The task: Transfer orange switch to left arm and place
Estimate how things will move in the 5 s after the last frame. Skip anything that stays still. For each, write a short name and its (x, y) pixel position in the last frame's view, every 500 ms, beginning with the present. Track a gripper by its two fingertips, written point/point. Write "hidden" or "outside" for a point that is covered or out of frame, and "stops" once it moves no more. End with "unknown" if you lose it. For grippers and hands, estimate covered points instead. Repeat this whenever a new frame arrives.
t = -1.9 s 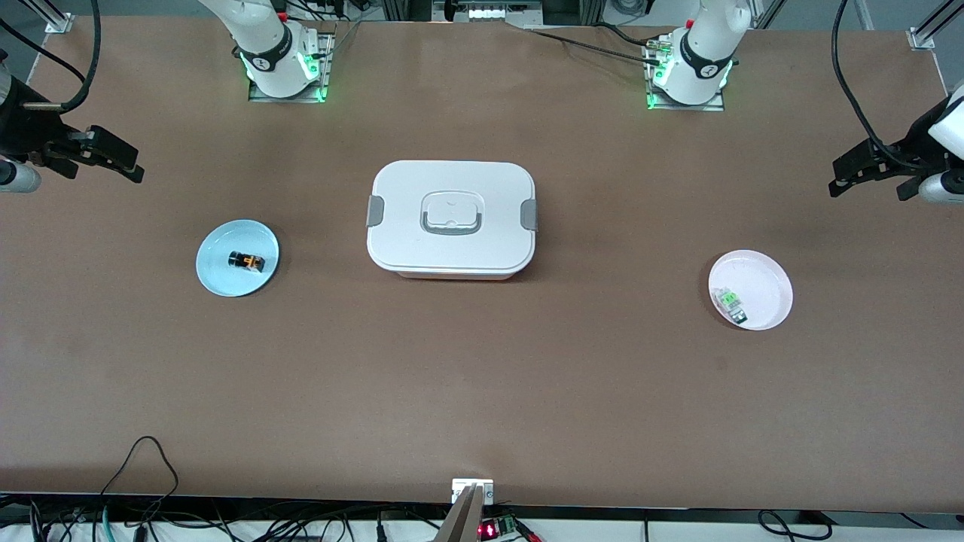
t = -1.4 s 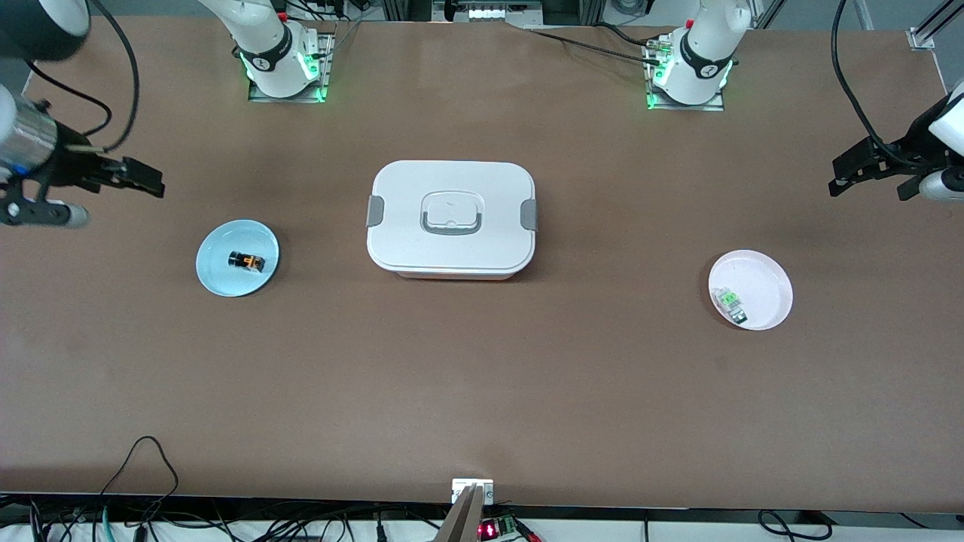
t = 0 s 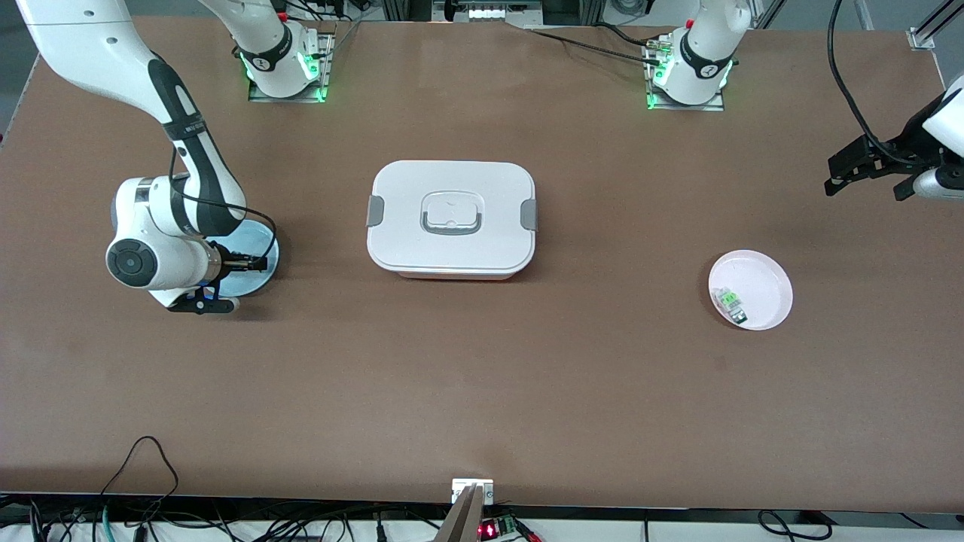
orange and black switch: (247, 262) (247, 262) (247, 262) (248, 264) (250, 266) (277, 250) (312, 229) (342, 226) (381, 220) (426, 214) (475, 210)
robot's left gripper: (828, 191)/(892, 195) (829, 191)/(892, 195) (829, 191)/(892, 195) (829, 191)/(892, 195) (829, 191)/(892, 195) (828, 191)/(892, 195) (828, 191)/(892, 195) (828, 191)/(892, 196) (831, 200)/(896, 206) (789, 193)/(849, 205) (768, 200)/(811, 211)
robot's right gripper: (218, 261)/(258, 263) (223, 262)/(262, 263) (222, 261)/(261, 262) (229, 261)/(259, 262) (229, 264)/(258, 265) (234, 256)/(267, 254) (285, 240)/(318, 232) (315, 239)/(348, 227) (356, 233)/(389, 213) (410, 229)/(443, 201) (465, 231)/(497, 197)

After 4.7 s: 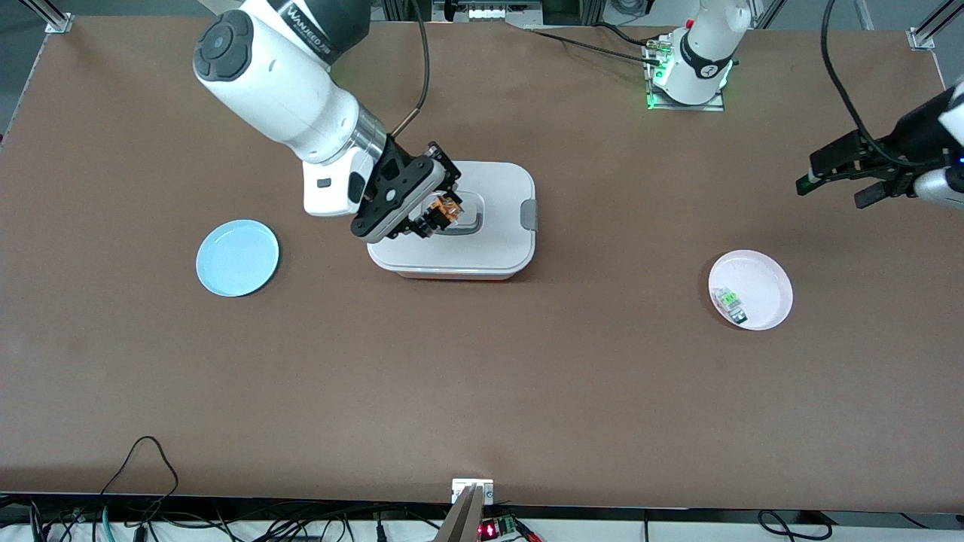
orange and black switch: (440, 214) (491, 208) (529, 183) (548, 158) (556, 148) stops
robot's left gripper: (798, 190)/(852, 202) (748, 193)/(783, 206) (702, 190)/(710, 204) (680, 181)/(673, 193) (647, 174)/(641, 176) (604, 178)/(605, 173) (597, 185)/(595, 170) (582, 184)/(577, 166) (571, 177)/(568, 159) (555, 165)/(555, 149) (546, 158)/(547, 148)
robot's right gripper: (425, 232)/(457, 202) (477, 229)/(509, 195) (516, 203)/(547, 168) (539, 173)/(571, 137) (541, 169)/(574, 132) stops

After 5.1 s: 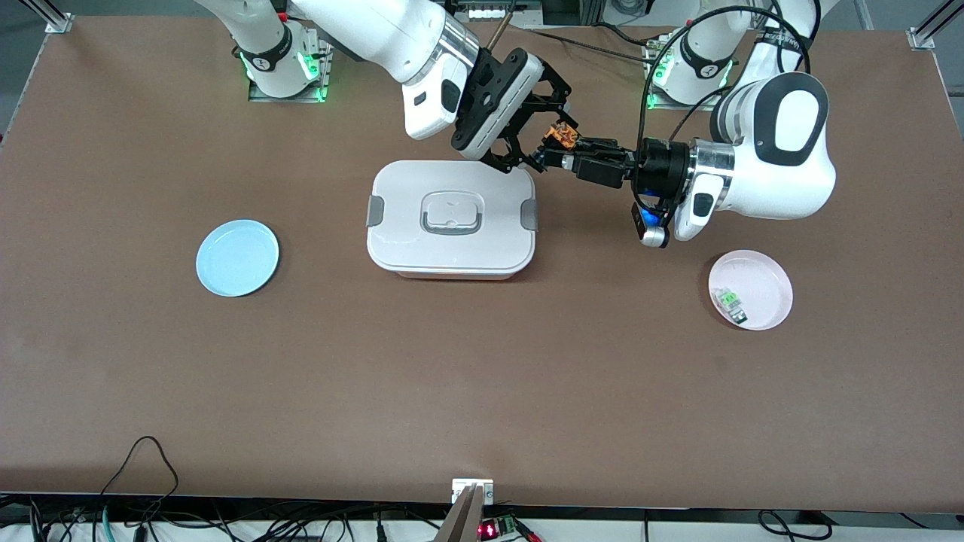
orange and black switch: (557, 143) (559, 141) (563, 139) (582, 149) (636, 182) (686, 209) (735, 235) (758, 257) (761, 273) (761, 282) (759, 288)
robot's left gripper: (545, 157)/(547, 149) (547, 154)/(548, 147) (550, 152)/(550, 146) (569, 160)/(569, 154) (626, 195)/(630, 191) (687, 213)/(700, 213) (735, 243)/(753, 244) (750, 261)/(767, 262) (754, 282)/(772, 283) (755, 291)/(773, 292) (754, 294)/(795, 297)
robot's right gripper: (542, 166)/(573, 127) (543, 164)/(575, 125) (546, 162)/(577, 123) (537, 166)/(578, 115) (502, 196)/(543, 152) (375, 253)/(416, 224) (281, 258)/(326, 241) (187, 247)/(239, 237) (95, 208)/(155, 204) (52, 170)/(115, 170) (38, 169)/(104, 169)

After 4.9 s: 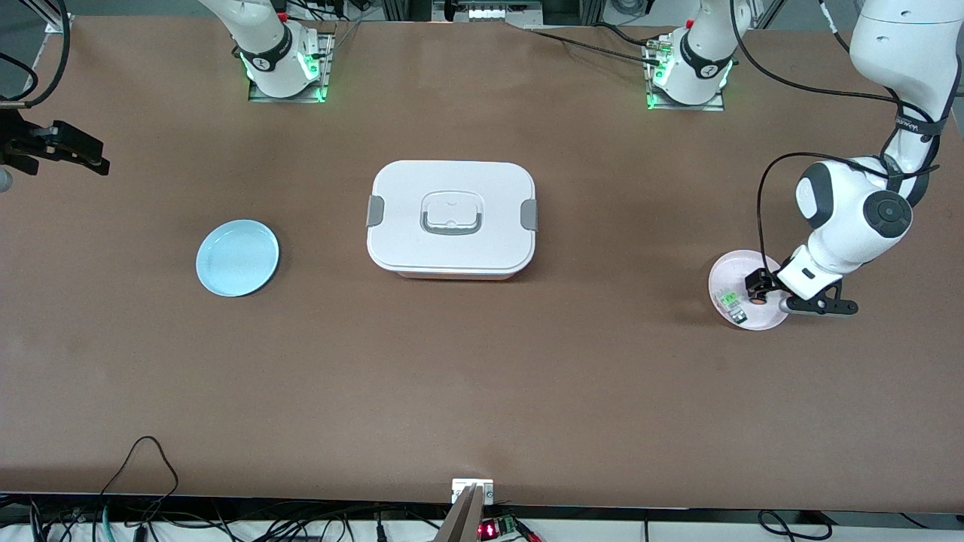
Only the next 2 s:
robot's left gripper: (752, 294)/(790, 296) (777, 290)/(823, 293) (827, 213)/(890, 219) (854, 183)/(925, 189) (855, 157)/(923, 165)
robot's right gripper: (40, 169)/(105, 170) (48, 169)/(114, 168) (58, 163)/(123, 161) stops

